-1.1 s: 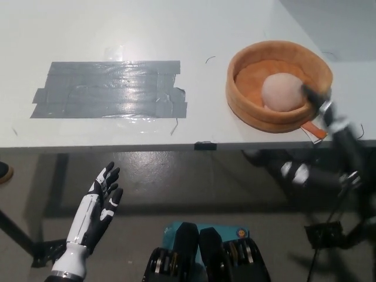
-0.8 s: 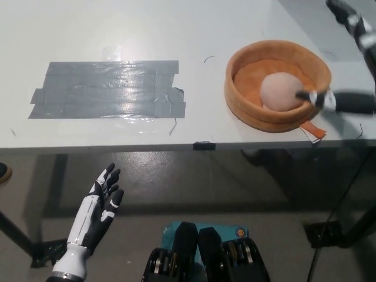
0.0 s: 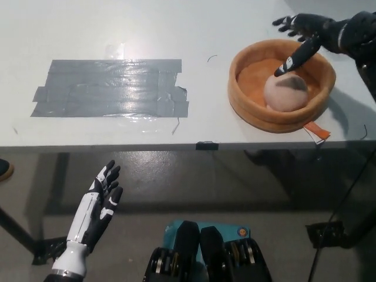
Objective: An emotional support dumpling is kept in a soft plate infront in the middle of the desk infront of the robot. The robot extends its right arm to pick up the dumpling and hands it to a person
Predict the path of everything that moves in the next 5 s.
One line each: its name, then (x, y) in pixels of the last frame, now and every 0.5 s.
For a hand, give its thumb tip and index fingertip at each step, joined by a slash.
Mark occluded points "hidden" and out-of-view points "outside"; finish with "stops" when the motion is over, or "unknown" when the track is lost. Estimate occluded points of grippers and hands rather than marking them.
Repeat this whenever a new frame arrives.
pale pink plush dumpling: (284, 92) (284, 92) (284, 92) (283, 93) (281, 93) (278, 91) (282, 90) (289, 62) (292, 21) (262, 4) (222, 10)
left robot hand: (120, 189)/(113, 162) (122, 186)/(113, 158) (122, 186)/(114, 158) (120, 184)/(113, 156) (119, 181)/(112, 154) (119, 179)/(112, 151) (119, 176)/(112, 148) (118, 166)/(112, 137) (118, 158)/(113, 130) (119, 160)/(114, 132) (121, 162)/(115, 134)
right robot hand: (276, 74)/(273, 23) (276, 95)/(269, 48) (283, 105)/(270, 58) (291, 112)/(280, 70) (287, 114)/(281, 73) (280, 111)/(274, 71) (280, 110)/(281, 71) (279, 82)/(287, 42) (275, 40)/(291, 7) (243, 19)/(259, 0) (206, 28)/(222, 0)
human hand: outside outside outside outside outside outside outside outside outside (194, 33)/(216, 71) (183, 23)/(205, 60)

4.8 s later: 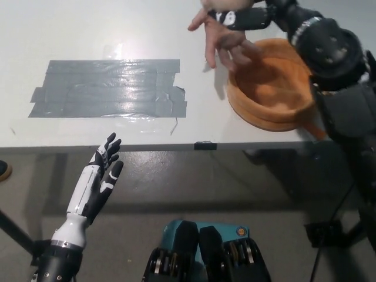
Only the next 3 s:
pale pink plush dumpling: (228, 0) (215, 22) (210, 33) hidden hidden hidden hidden
left robot hand: (120, 162)/(114, 134) (122, 163)/(115, 134) (122, 163)/(116, 135) (123, 163)/(116, 135) (122, 164)/(116, 137) (125, 165)/(118, 138) (127, 175)/(119, 149)
right robot hand: (209, 13)/(226, 0) (202, 45)/(217, 0) (204, 58)/(209, 7) (203, 45)/(217, 0) (218, 65)/(231, 0) (235, 138)/(251, 73) (247, 198)/(257, 140)
human hand: (190, 29)/(213, 66) (176, 16)/(196, 53) (196, 16)/(194, 63) outside outside outside outside

